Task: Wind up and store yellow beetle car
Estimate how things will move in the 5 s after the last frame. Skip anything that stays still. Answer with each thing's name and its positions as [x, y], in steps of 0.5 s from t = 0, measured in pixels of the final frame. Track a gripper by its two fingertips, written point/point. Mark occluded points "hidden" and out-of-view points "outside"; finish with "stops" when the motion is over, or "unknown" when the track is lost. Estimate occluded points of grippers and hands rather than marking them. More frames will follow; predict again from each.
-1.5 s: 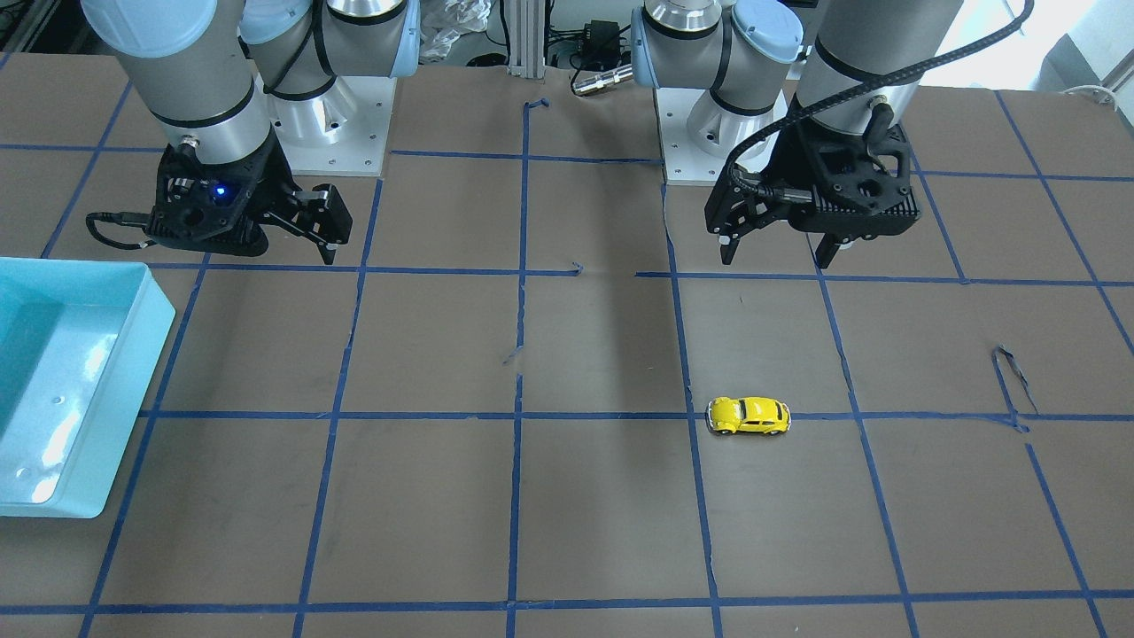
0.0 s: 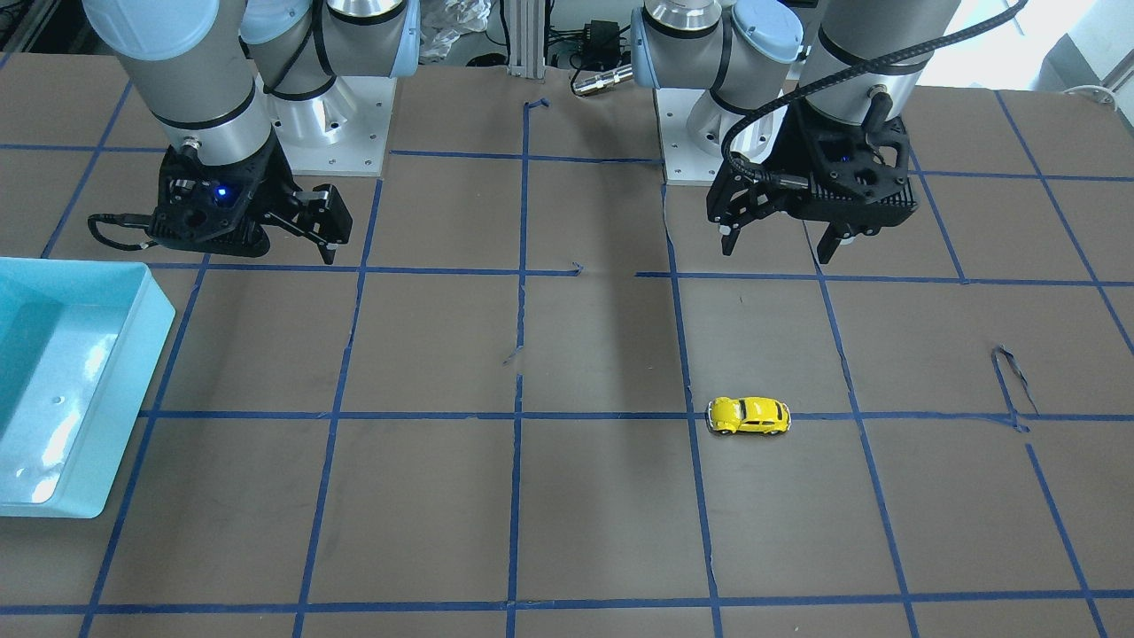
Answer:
robot's left gripper: [816, 258]/[728, 251] [833, 250]/[744, 245] [838, 257]/[757, 253] [835, 256]/[751, 252] [837, 252]/[750, 248] [831, 261]/[746, 255] [811, 320]/[735, 303] [818, 346]/[751, 317] [826, 373]/[776, 335] [803, 404]/[778, 356] [772, 440]/[758, 393]
robot's right gripper: [328, 256]/[246, 249] [328, 255]/[246, 248] [329, 254]/[246, 248] [328, 254]/[246, 248] [328, 255]/[246, 248] [327, 250]/[244, 244] [324, 235]/[240, 229] [337, 227]/[254, 223] [351, 226]/[270, 224] [333, 229]/[250, 223] [326, 230]/[243, 223]

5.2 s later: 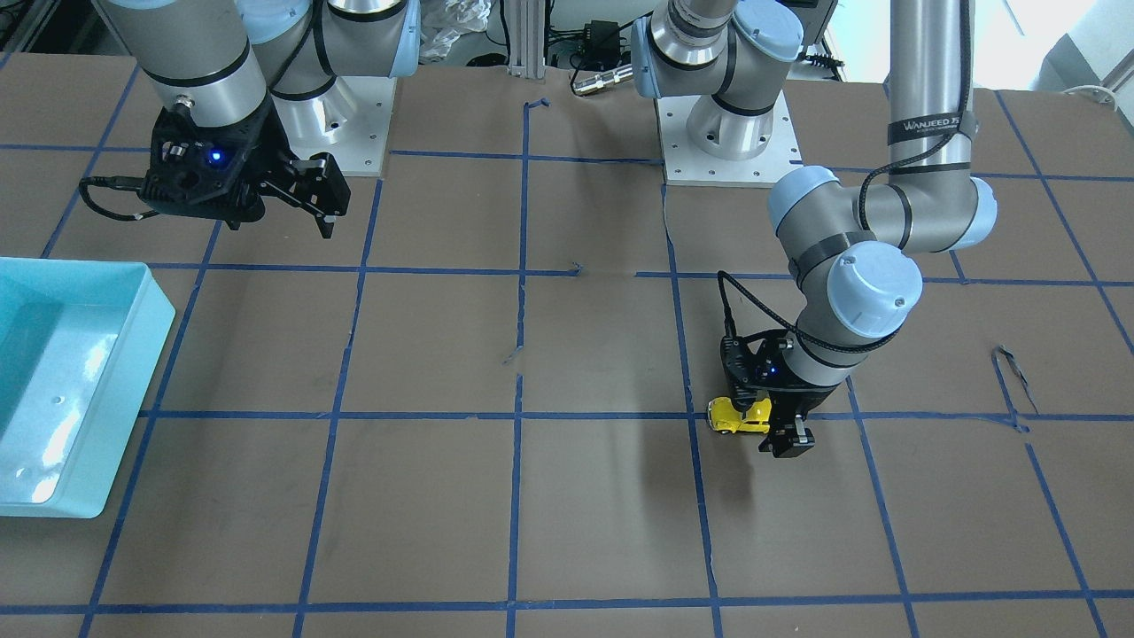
yellow beetle toy car: [748, 415] [748, 415] [748, 415] [748, 415] [748, 415] [752, 415] [757, 416] [763, 416] [776, 416] [789, 416] [798, 416]
robot's left gripper: [765, 447]/[753, 401] [762, 446]/[751, 400] [762, 443]/[752, 398] [758, 438]/[748, 393] [754, 431]/[745, 386] [750, 427]/[744, 394] [753, 428]/[747, 399] [764, 430]/[758, 401] [779, 431]/[771, 402] [789, 431]/[781, 401] [803, 430]/[795, 400]

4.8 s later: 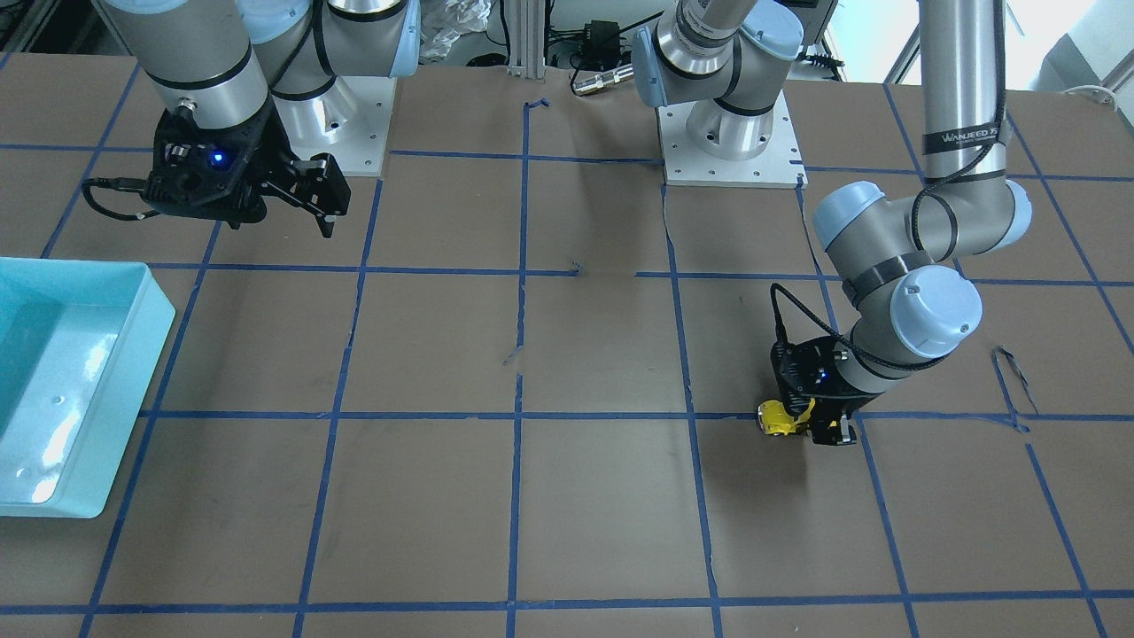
yellow beetle toy car: [797, 416] [799, 416] [802, 416] [819, 415] [831, 413] [819, 414] [807, 415] [795, 417] [786, 420] [778, 422] [792, 422]
robot's left gripper: [801, 430]/[792, 400] [804, 430]/[796, 400] [804, 430]/[796, 400] [816, 428]/[808, 399] [838, 426]/[829, 397] [853, 423]/[843, 393] [843, 423]/[834, 394] [792, 428]/[784, 400] [762, 431]/[754, 403] [766, 435]/[759, 407] [796, 435]/[787, 407]

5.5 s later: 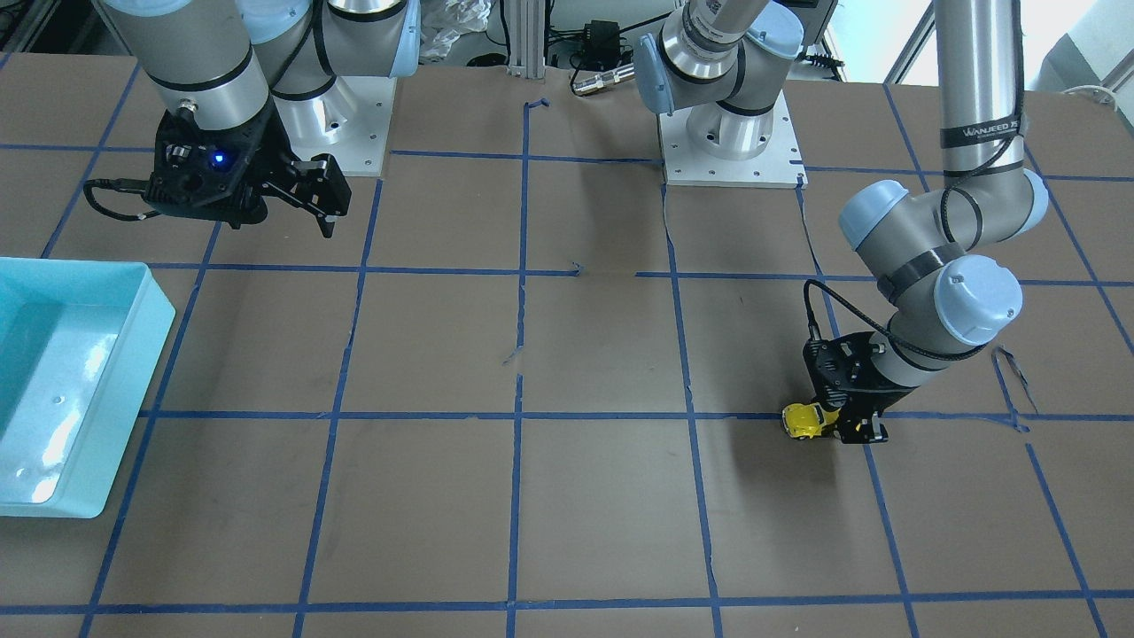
yellow beetle toy car: [822, 420] [754, 425] [687, 430] [620, 434] [556, 438] [491, 442] [475, 443] stops
robot's left gripper: [825, 433]/[816, 404] [843, 443]/[821, 387] [844, 444]/[822, 386] [844, 444]/[822, 386] [845, 444]/[822, 386] [848, 442]/[825, 384] [846, 419]/[799, 359] [838, 309]/[758, 262] [865, 237]/[773, 227] [859, 220]/[771, 223] [853, 213]/[767, 216]
robot's right gripper: [326, 230]/[244, 222] [327, 230]/[244, 222] [328, 230]/[246, 223] [327, 231]/[245, 223] [321, 235]/[239, 227] [296, 248]/[214, 238] [293, 294]/[208, 305] [343, 340]/[271, 383] [419, 369]/[374, 427] [448, 378]/[421, 439] [468, 393]/[447, 453]

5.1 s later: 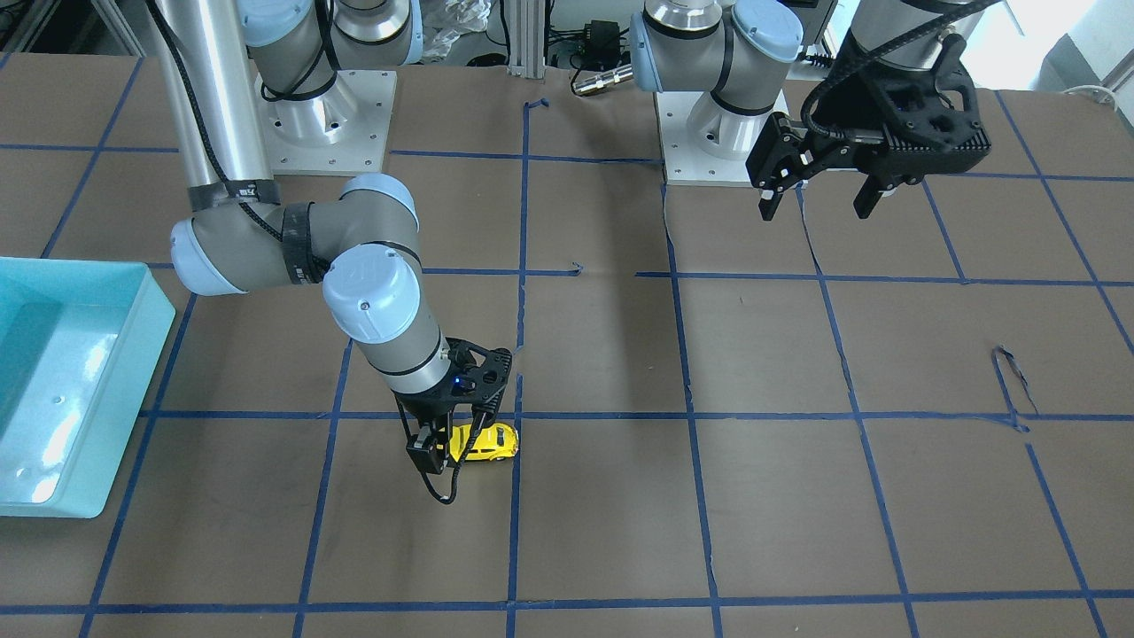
yellow beetle toy car: [475, 443] [475, 443] [475, 443] [468, 440] [430, 432] [250, 420] [136, 410] [96, 403] [56, 397] [38, 396] [47, 401]
robot's right gripper: [469, 397]/[450, 457] [475, 408]/[457, 468] [478, 409]/[462, 466] [473, 420]/[465, 449] [440, 413]/[428, 445] [263, 408]/[238, 442] [78, 380]/[50, 415] [9, 369]/outside [32, 380]/[13, 412] [46, 376]/[28, 411] [8, 331]/outside

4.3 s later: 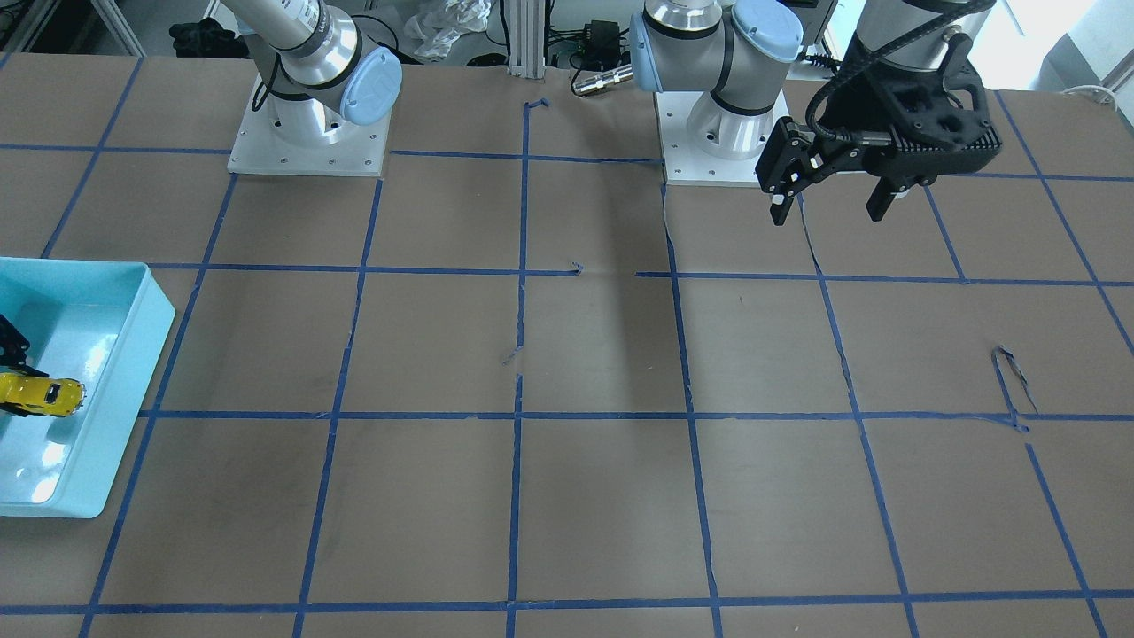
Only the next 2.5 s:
yellow beetle toy car: [34, 393] [43, 398] [52, 403] stops
robot's right gripper: [41, 380]/[23, 412] [33, 351]/outside outside [60, 299]/outside [208, 277]/[116, 275] [270, 255]/[180, 246]

